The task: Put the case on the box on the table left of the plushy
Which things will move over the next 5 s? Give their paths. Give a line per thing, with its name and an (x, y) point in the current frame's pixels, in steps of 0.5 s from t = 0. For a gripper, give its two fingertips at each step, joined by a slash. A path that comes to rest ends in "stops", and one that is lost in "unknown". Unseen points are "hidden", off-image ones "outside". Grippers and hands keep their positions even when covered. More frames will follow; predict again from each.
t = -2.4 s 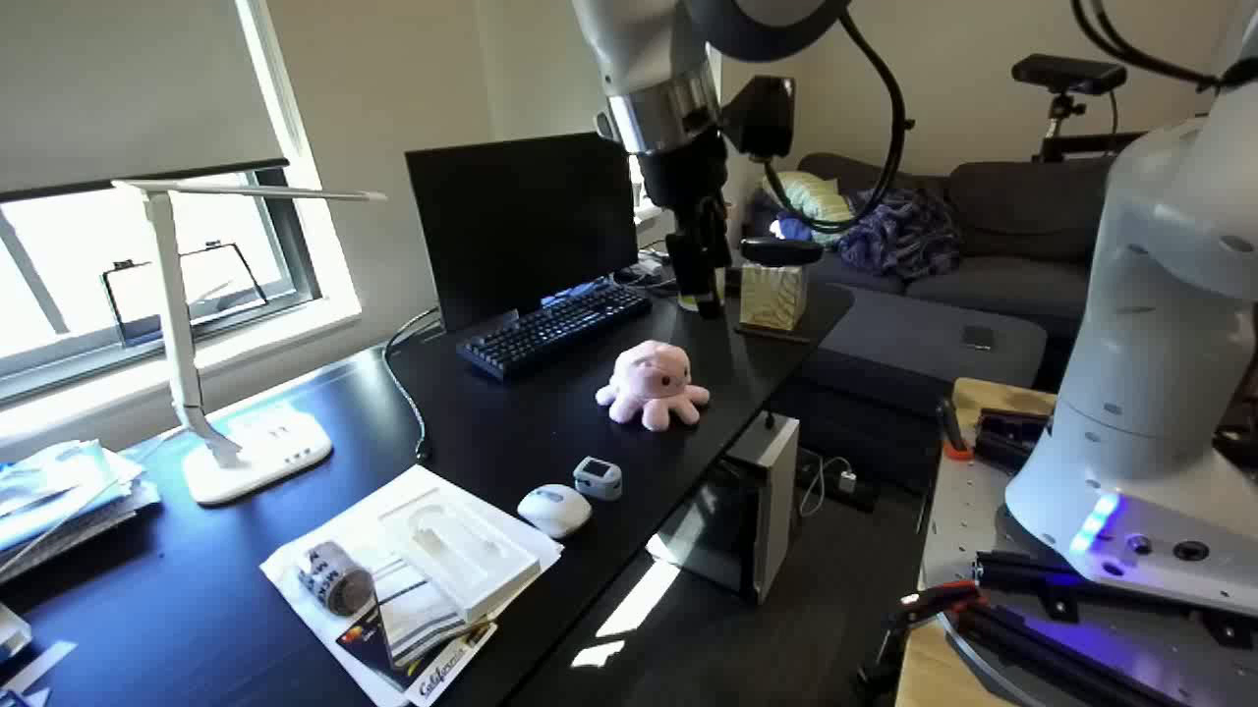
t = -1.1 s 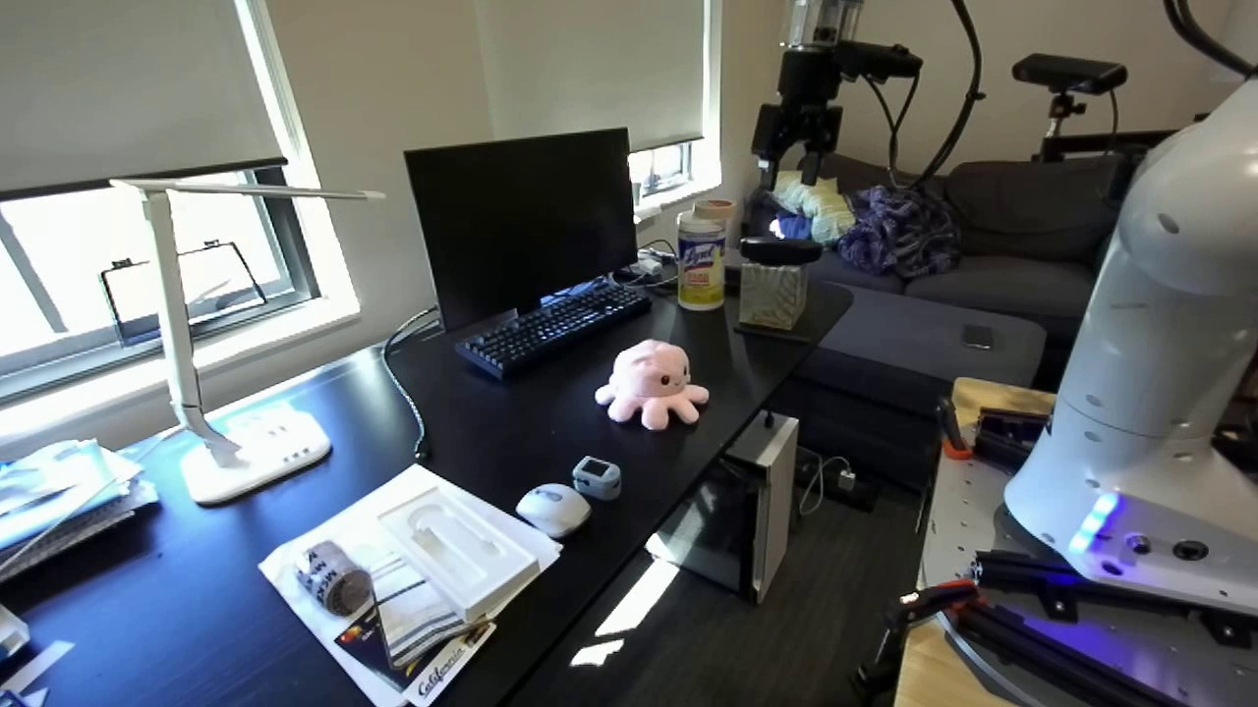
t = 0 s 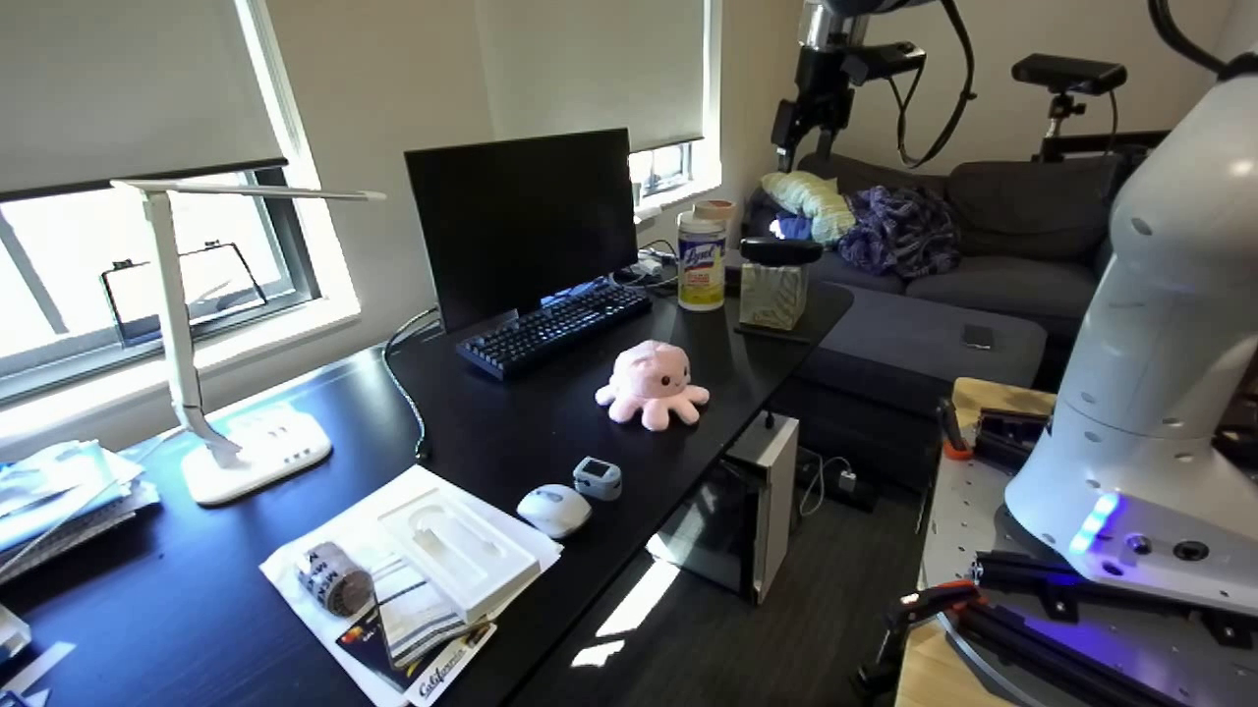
black glasses case: (780, 251) (780, 251) (780, 251) (780, 251) (780, 251) (780, 251) (780, 251) (780, 249) (796, 227) (815, 193) (814, 189)
gripper: (821, 159)/(786, 172) (840, 188)/(809, 208) (833, 192)/(806, 211) (822, 191)/(800, 210) (805, 206)/(793, 224) (792, 230)/(782, 244) (794, 240)/(784, 253) (784, 247)/(777, 256) (802, 226)/(791, 236) (821, 189)/(810, 199) (819, 185)/(811, 195)

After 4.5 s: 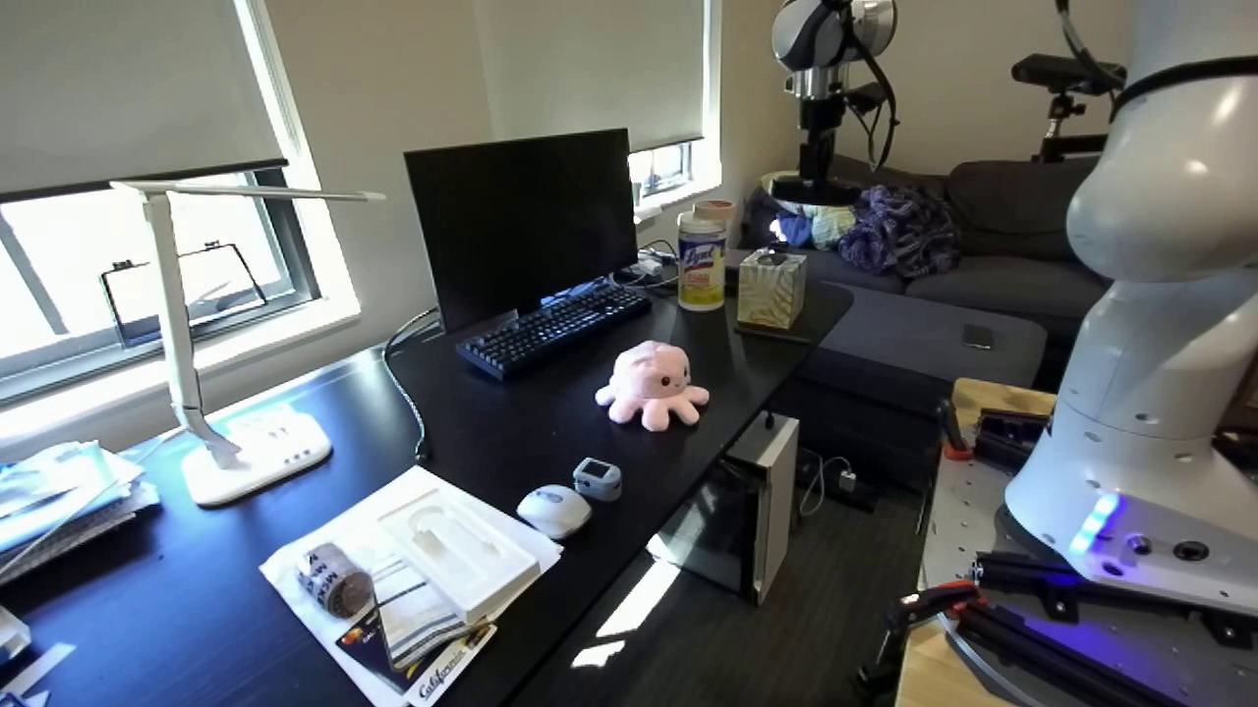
black glasses case: (816, 190) (814, 189) (794, 226) (773, 265) (748, 305) (715, 344) (678, 385) (638, 422) (615, 432) stops
gripper: (821, 188)/(810, 198) (820, 185)/(812, 195) (813, 206)/(805, 215) (784, 277)/(775, 287) (765, 288)/(750, 300) (737, 330)/(725, 343) (680, 381)/(664, 397) (648, 424)/(623, 441) (627, 433)/(599, 451) (626, 430)/(599, 453) (623, 419)/(589, 447)

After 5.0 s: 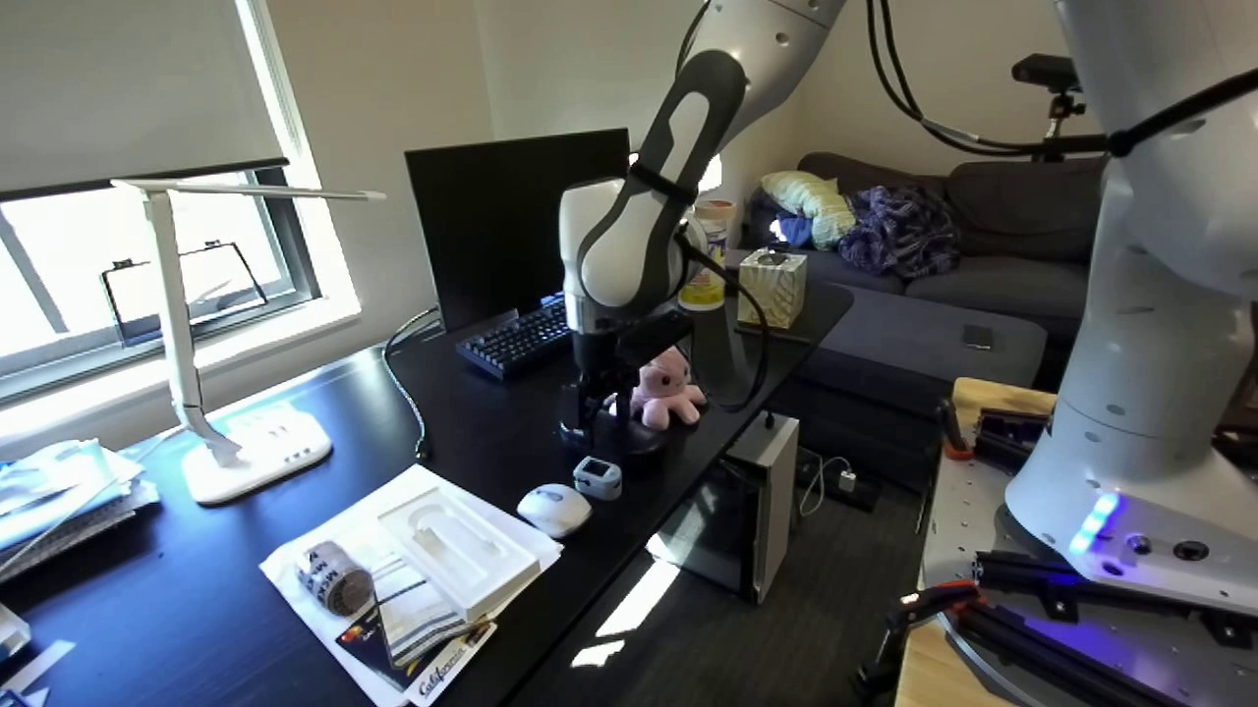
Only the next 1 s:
gripper: (623, 419)/(589, 447) (637, 364)/(612, 392) (717, 299)/(697, 326)

